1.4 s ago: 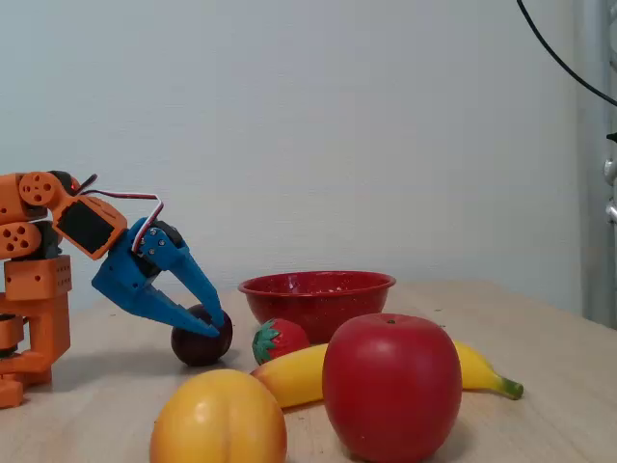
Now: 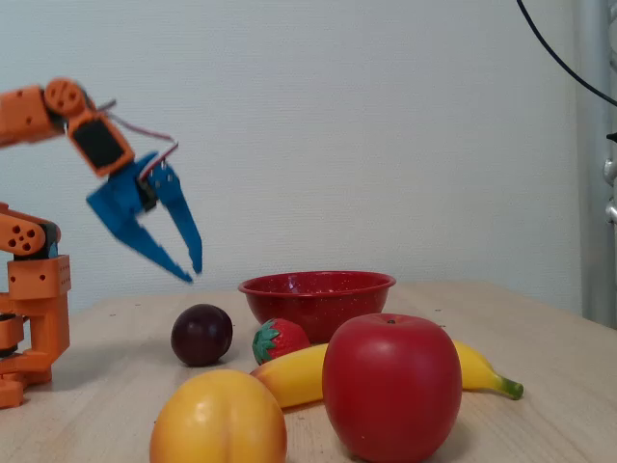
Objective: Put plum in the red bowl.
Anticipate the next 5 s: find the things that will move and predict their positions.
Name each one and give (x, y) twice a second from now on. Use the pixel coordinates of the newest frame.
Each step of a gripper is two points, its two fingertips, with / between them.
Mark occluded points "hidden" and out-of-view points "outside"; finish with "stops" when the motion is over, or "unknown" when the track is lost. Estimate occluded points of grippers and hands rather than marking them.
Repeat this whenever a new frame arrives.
blue robot gripper: (191, 282)/(199, 273) (169, 270)/(229, 242) (154, 275)/(256, 233) (146, 301)/(266, 255) (147, 324)/(273, 282) (155, 340)/(282, 302) (163, 351)/(291, 317) (165, 354)/(283, 327) (166, 357)/(275, 336) (168, 359)/(267, 346) (167, 360)/(260, 356)

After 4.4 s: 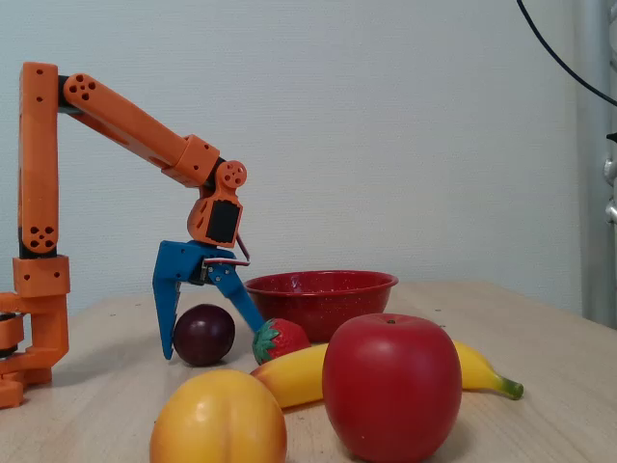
dark purple plum: (203, 335) (203, 335) (203, 335) (210, 295) (218, 256) (242, 237) (292, 248) (310, 276) (317, 293) (324, 307) (323, 309)
blue robot gripper: (168, 359)/(269, 343) (167, 359)/(261, 354) (169, 358)/(249, 361) (179, 320)/(254, 315) (189, 282)/(260, 269) (219, 265)/(281, 243) (278, 277)/(324, 247) (297, 302)/(336, 277) (286, 252)/(311, 236) (266, 191)/(273, 183) (231, 184)/(238, 176)

